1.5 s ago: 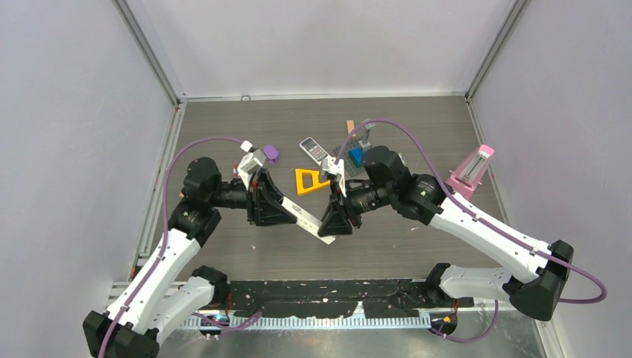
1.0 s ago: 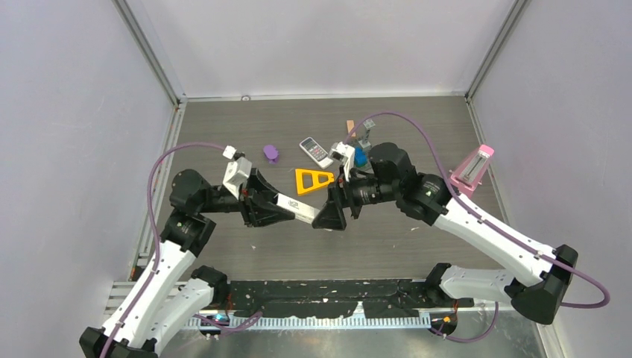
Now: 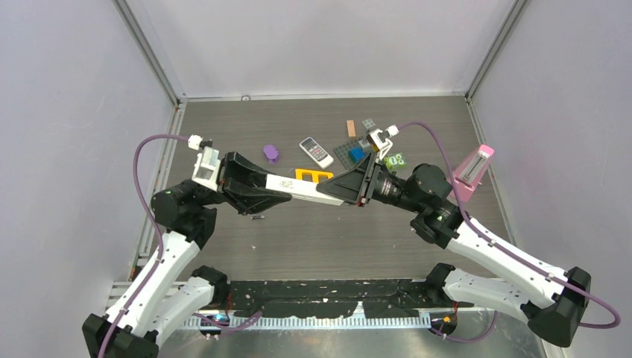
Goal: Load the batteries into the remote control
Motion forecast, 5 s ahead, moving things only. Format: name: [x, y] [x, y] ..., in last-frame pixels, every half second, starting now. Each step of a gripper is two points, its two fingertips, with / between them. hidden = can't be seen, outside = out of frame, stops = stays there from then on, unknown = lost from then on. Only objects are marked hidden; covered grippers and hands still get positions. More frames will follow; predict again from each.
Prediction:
long white remote control: [302, 190] [302, 186] [302, 182] [302, 178] [302, 181] [301, 183] [300, 188] [293, 194] [284, 199] [282, 202] [286, 206]
white battery cover: [304, 190] [304, 186] [305, 181] [305, 177] [306, 180] [306, 183] [307, 185] [312, 179] [335, 179] [360, 203] [357, 207]
robot's left gripper: [291, 182]/[290, 195] [290, 179]/[289, 192] [292, 176]/[291, 189] [291, 170]/[291, 182] [291, 171]/[291, 183] [291, 176]/[292, 188] [292, 180]/[293, 191] [289, 186]/[291, 196] [278, 195]/[282, 205] stops
robot's right gripper: [317, 185]/[316, 187] [316, 181]/[313, 183] [319, 179]/[316, 181] [322, 183]/[318, 186] [328, 177]/[323, 181] [334, 184]/[334, 187] [335, 187]/[336, 188] [337, 181]/[337, 181] [358, 169]/[358, 170] [379, 207]/[380, 208] [378, 209]/[395, 219]

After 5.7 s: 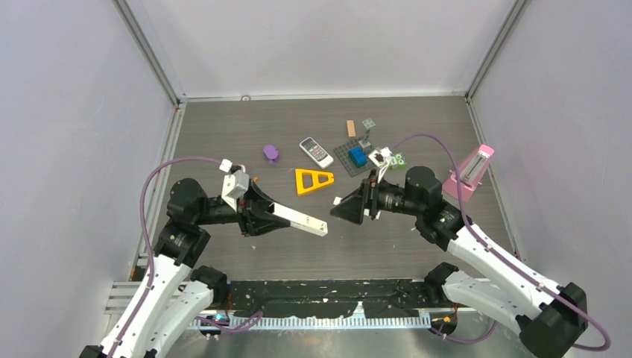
long white remote control: [296, 219] [292, 226] [291, 225] [288, 200] [281, 181] [277, 181] [271, 185] [254, 191] [229, 199] [204, 207] [208, 209]
robot's left gripper: [290, 211]/[290, 221] [291, 220]/[289, 231] [290, 219]/[288, 230] [283, 188]/[290, 209] [267, 174]/[274, 175] [267, 175]/[273, 172] [269, 175]/[273, 173] [244, 172]/[249, 170] [193, 185]/[201, 182] [195, 190]/[203, 188] [195, 191]/[203, 189]
robot's right gripper: [332, 210]/[341, 200] [307, 242]/[308, 212] [306, 241]/[307, 230] [295, 219]/[300, 208] [287, 199]/[295, 191] [280, 203]/[288, 195] [275, 207]/[283, 198] [267, 212]/[286, 194] [260, 218]/[272, 205] [253, 224]/[260, 211] [256, 219]/[257, 217]

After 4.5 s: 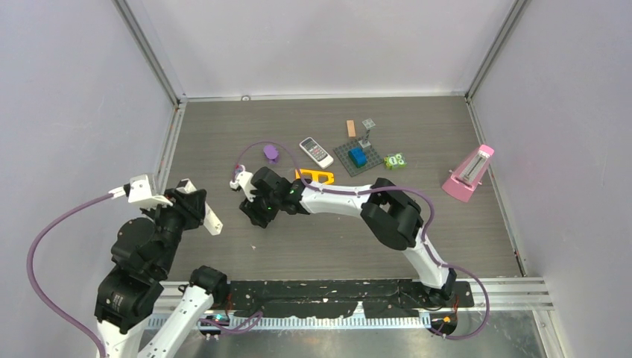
long white remote control: [201, 208] [209, 209] [226, 210] [268, 205] [279, 201] [278, 202] [278, 203] [279, 205] [281, 207] [278, 205] [276, 204]
black battery: hidden hidden hidden hidden [301, 206] hidden hidden hidden [291, 216] [288, 213] [286, 212]
robot's left gripper: [195, 190]/[203, 188] [195, 191]/[203, 189] [223, 194]/[231, 194] [277, 185]/[281, 187] [276, 184]/[278, 182] [275, 186]/[277, 184] [276, 188]/[278, 185] [277, 190]/[278, 187] [278, 193]/[279, 189] [275, 192]/[273, 188] [274, 192]/[272, 187]
robot's right gripper: [253, 224]/[260, 211] [256, 219]/[257, 217] [287, 212]/[289, 211] [312, 192]/[313, 191] [296, 212]/[297, 211] [292, 214]/[294, 213] [289, 214]/[293, 210] [288, 215]/[301, 205] [300, 214]/[323, 204] [296, 213]/[318, 205] [295, 215]/[315, 208]

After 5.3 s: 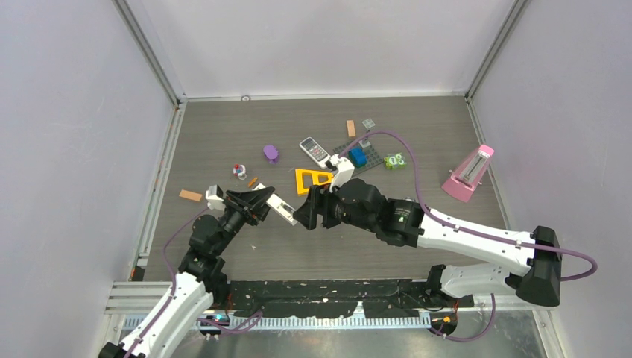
long white remote control: [276, 204] [278, 204] [278, 204] [277, 203] [276, 202] [278, 202] [278, 202] [263, 198] [236, 196] [222, 201] [209, 206]
black battery: [285, 212] [287, 211] [287, 211] [287, 211] [286, 210] [288, 211] [288, 212] [274, 209] [248, 207] [235, 213] [222, 218]
robot's left gripper: [274, 192]/[272, 187] [275, 192]/[272, 187] [275, 192]/[273, 187] [275, 192]/[273, 187] [275, 189]/[273, 184] [276, 188]/[275, 185] [276, 186]/[276, 184] [267, 185]/[269, 183] [219, 179]/[224, 177] [205, 189]/[211, 186] [202, 191]/[208, 188]
robot's right gripper: [295, 214]/[314, 208] [293, 214]/[314, 207] [296, 211]/[311, 206] [294, 212]/[308, 208] [295, 211]/[308, 209] [298, 213]/[309, 212] [307, 209]/[315, 210] [308, 206]/[324, 207] [275, 190]/[290, 189] [250, 185]/[266, 181] [249, 182]/[263, 173]

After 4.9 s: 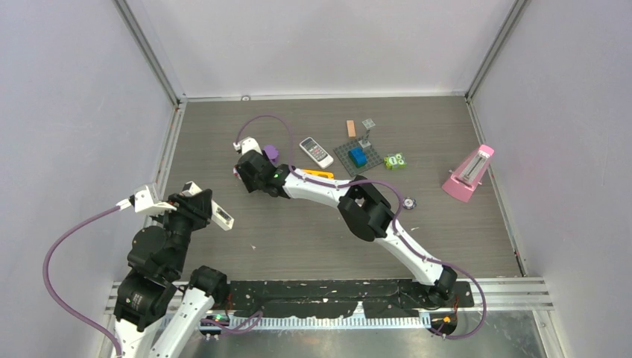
long white remote control: [209, 206] [211, 207] [212, 209] [227, 212] [237, 214] [240, 214] stops
black battery: [222, 218] [224, 219] [225, 220] [238, 225] [246, 227] [249, 227] stops
orange battery: hidden hidden hidden [291, 207] [315, 226] [316, 229] hidden hidden hidden [326, 219] [326, 217]
robot's left gripper: [202, 191]/[208, 188] [204, 191]/[210, 188] [205, 194]/[211, 191] [223, 198]/[229, 196] [232, 198]/[237, 196] [235, 199]/[241, 197] stops
robot's right gripper: [249, 182]/[263, 173] [249, 182]/[258, 174] [266, 186]/[268, 184] [283, 204]/[285, 202] [306, 226]/[310, 218] [305, 214]/[313, 209] [303, 228]/[315, 232] [303, 227]/[313, 235] [310, 223]/[319, 232] [322, 215]/[329, 226] [327, 204]/[336, 219]

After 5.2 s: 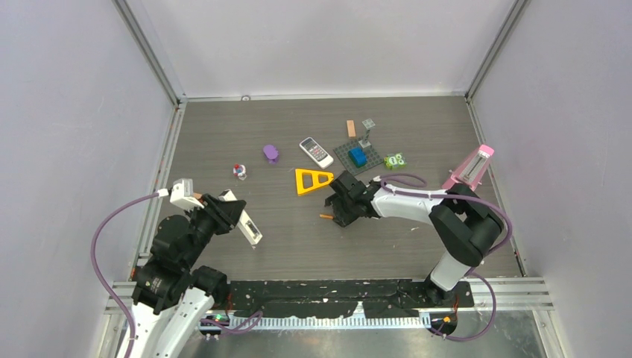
long white remote control: [243, 217] [244, 217] [250, 221] [258, 222] [262, 222] [271, 229] [275, 232] [276, 231] [277, 230] [268, 223] [262, 219]
black battery: [252, 230] [253, 231] [257, 234] [265, 235] [268, 236] [277, 245] [281, 248] [282, 247] [283, 246] [276, 236] [270, 230]
robot's left gripper: [238, 201]/[243, 200] [239, 203]/[244, 201] [249, 205]/[254, 205] [260, 205]/[265, 208] [264, 206]/[269, 209] [276, 212]/[279, 214] [281, 214]/[283, 216] [282, 215]/[284, 216] [282, 213]/[284, 214] [270, 206]/[274, 206] [258, 204]/[263, 203]
robot's right gripper: [328, 206]/[336, 219] [332, 211]/[335, 214] [323, 199]/[336, 206] [320, 206]/[337, 210] [310, 200]/[336, 201] [295, 248]/[303, 226] [286, 252]/[294, 233] [281, 246]/[285, 237] [280, 243]/[286, 234] [287, 230]/[301, 219] [324, 207]/[343, 211]

